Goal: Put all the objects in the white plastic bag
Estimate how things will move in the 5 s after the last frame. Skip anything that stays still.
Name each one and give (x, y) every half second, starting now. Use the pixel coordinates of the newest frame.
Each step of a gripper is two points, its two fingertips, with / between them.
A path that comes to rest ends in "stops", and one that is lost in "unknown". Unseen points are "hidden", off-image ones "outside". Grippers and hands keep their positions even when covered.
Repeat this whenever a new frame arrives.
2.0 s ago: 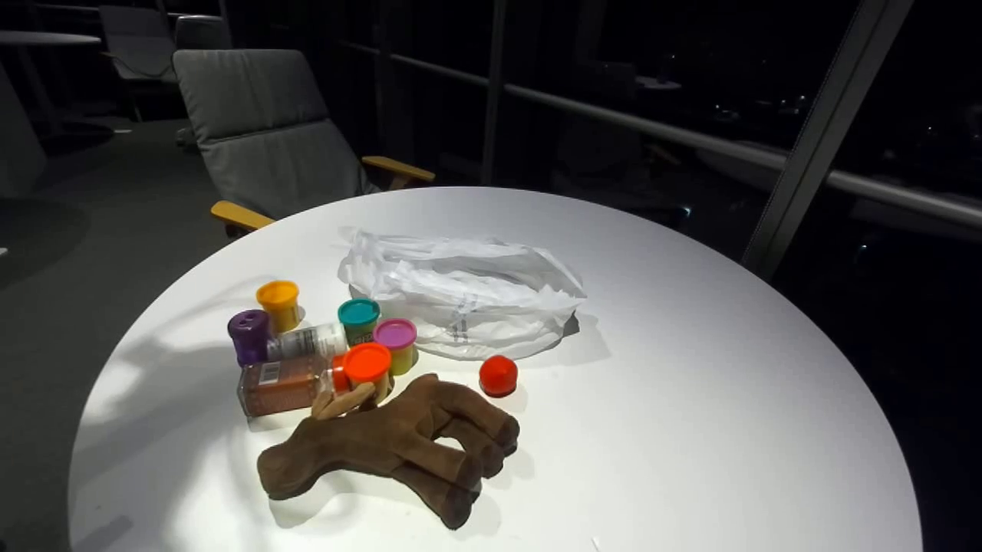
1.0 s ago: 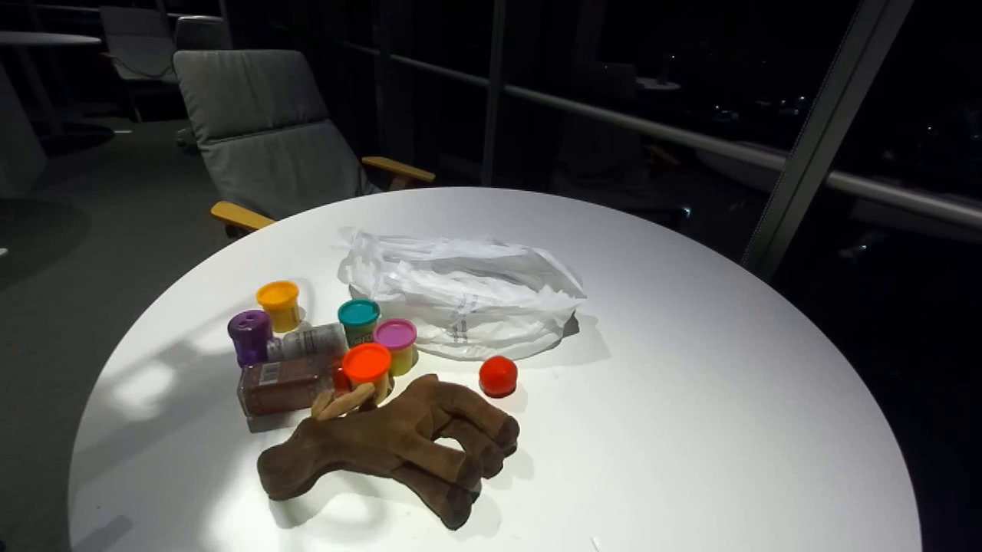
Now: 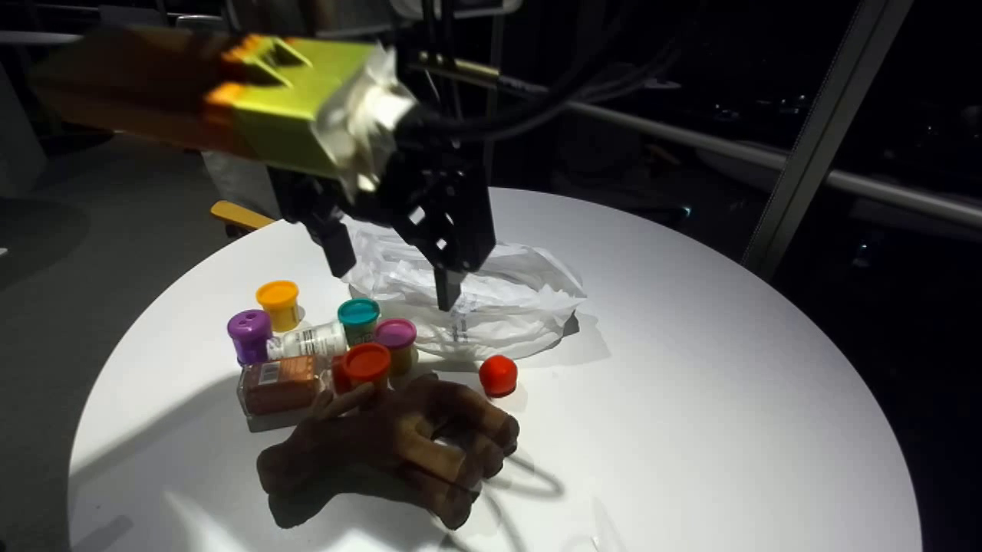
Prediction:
small red toy fruit: (497, 374) (497, 374) (497, 374) (497, 374) (504, 377) (521, 279) (516, 251) (504, 283) (514, 286) stops
black robot gripper: (342, 271)/(447, 305) (410, 319)/(498, 350) (436, 357)/(516, 389) (462, 362)/(539, 394) (483, 374)/(525, 389) (501, 280)/(539, 291) (497, 252)/(534, 263) (482, 272)/(522, 285) (484, 240)/(537, 260) (448, 235)/(515, 261) (339, 281)/(420, 311)

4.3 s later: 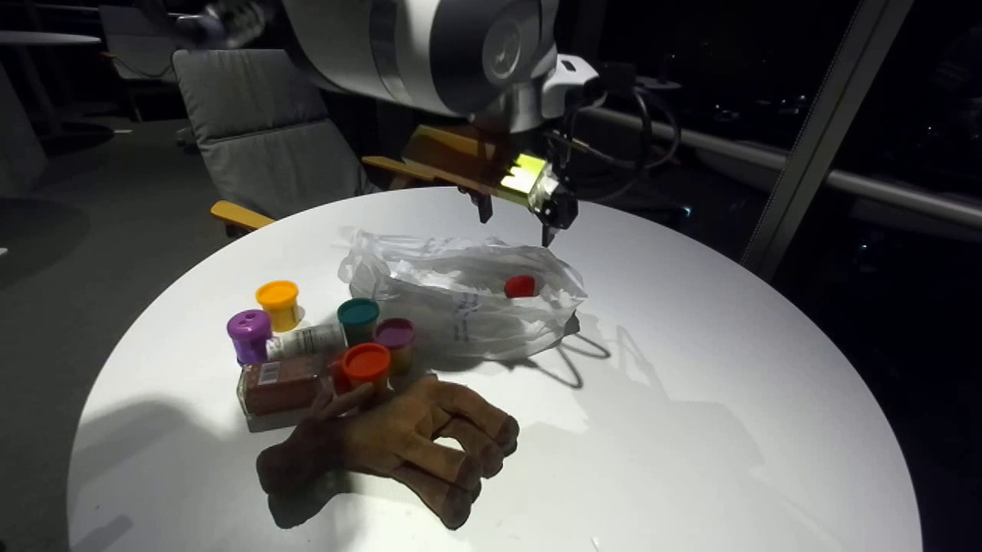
play-dough tub with pink lid: (396, 347) (396, 347) (396, 347) (396, 347) (397, 347) (404, 332) (429, 261) (454, 230) (486, 268) (505, 269) hidden
black robot gripper: (485, 219)/(546, 244) (375, 265)/(452, 294) (300, 309)/(385, 338) (321, 339)/(401, 360) (351, 347)/(425, 363) (379, 333)/(429, 341) (409, 266)/(452, 269) (436, 236)/(475, 236) (467, 270)/(504, 274) (488, 269)/(521, 278) (491, 296)/(525, 306)

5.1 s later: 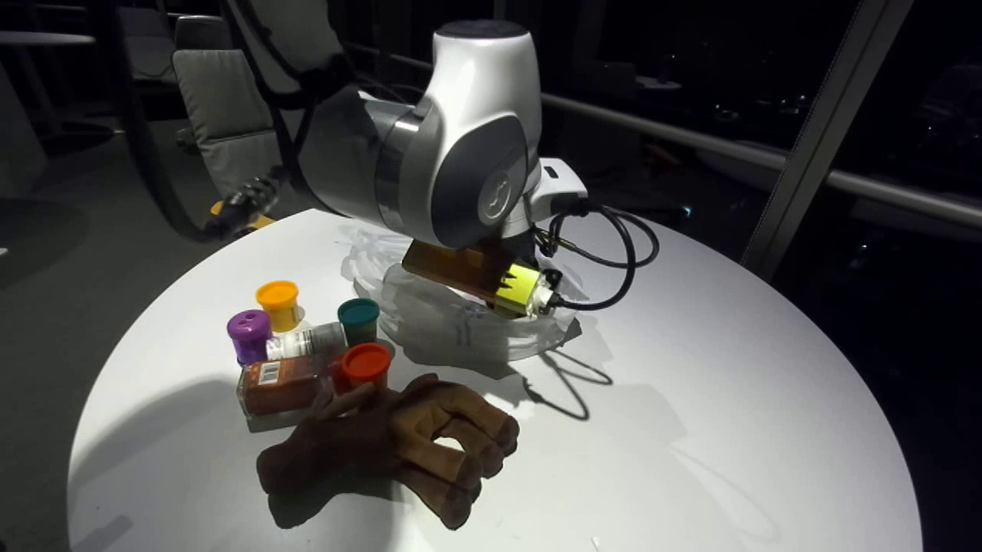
brown plush moose: (393, 448) (393, 448) (393, 448) (392, 448) (387, 454) (382, 460) stops
black robot gripper: (491, 307)/(526, 317) (506, 295)/(562, 314) (492, 262)/(556, 283) (426, 291)/(497, 317) (423, 283)/(492, 306) (420, 275)/(486, 296) (403, 272)/(469, 292) (297, 300)/(371, 329) (266, 322)/(339, 360) (300, 340)/(365, 387) (336, 354)/(400, 407)

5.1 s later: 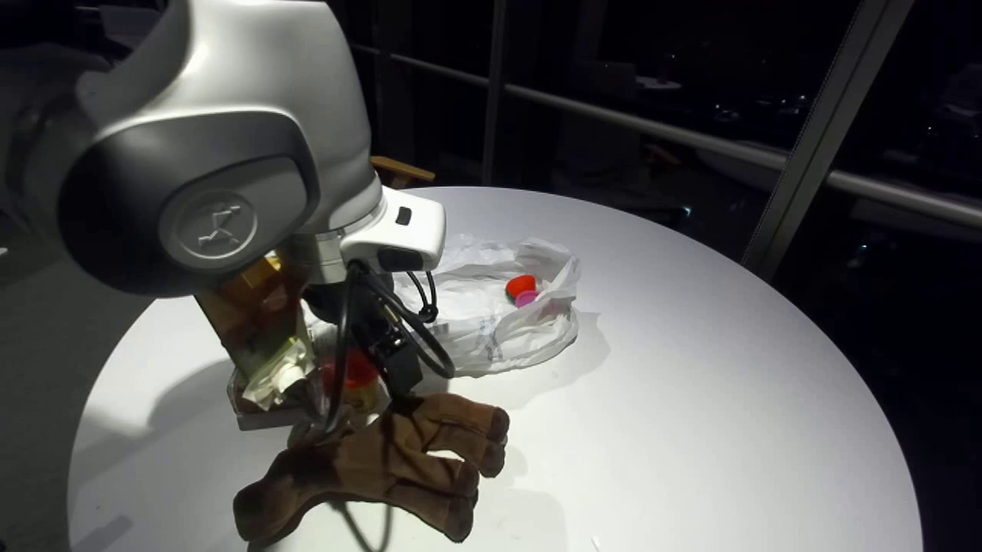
play-dough tub with red-orange lid: (358, 379) (360, 382) (356, 385) (360, 388) (384, 365) (390, 272) (431, 262) (463, 266) (476, 285) (456, 295) (452, 296)
black robot gripper: (341, 356)/(405, 409) (342, 359)/(408, 413) (319, 362)/(374, 414) (343, 375)/(380, 410) (370, 351)/(400, 377) (377, 254)/(406, 271) (418, 244)/(445, 262) (451, 249)/(476, 267) (465, 276)/(488, 293) (464, 268)/(515, 296) (418, 194)/(469, 222)

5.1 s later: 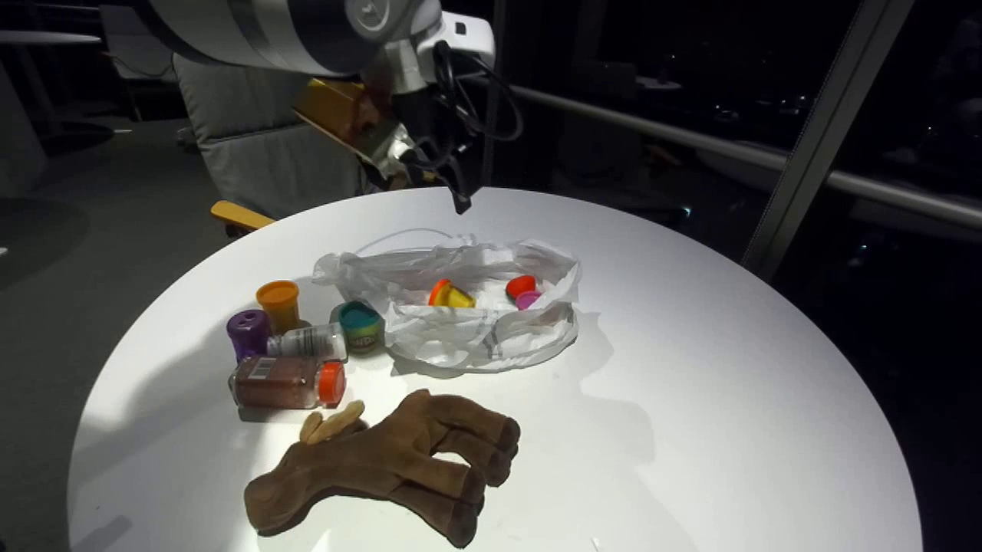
play-dough tub with teal lid: (361, 325) (361, 325) (361, 325) (361, 325) (361, 325) (361, 325) (362, 325) (370, 307) (335, 298) (241, 320) (342, 290)
black robot gripper: (411, 184)/(462, 212) (256, 210)/(311, 250) (179, 290)/(241, 335) (232, 323)/(293, 364) (277, 310)/(334, 349) (322, 298)/(375, 334) (340, 308)/(376, 334) (355, 295)/(384, 315) (320, 285)/(351, 306) (226, 302)/(264, 326) (327, 276)/(362, 296)

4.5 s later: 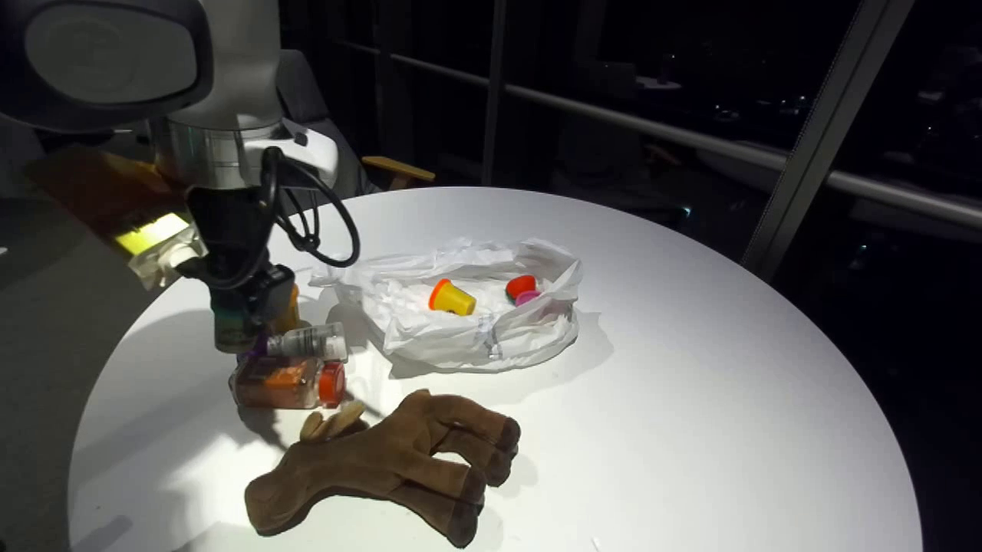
play-dough tub with teal lid: (235, 322) (335, 292) (436, 263) (491, 261) (485, 288) (476, 311) stops
black robot gripper: (219, 304)/(258, 328) (321, 278)/(355, 298) (422, 252)/(453, 268) (477, 251)/(506, 266) (471, 278)/(500, 296) (458, 301)/(488, 319) (400, 255)/(440, 276) (343, 210)/(393, 233) (259, 223)/(314, 247) (223, 264)/(280, 286) (218, 278)/(276, 299)

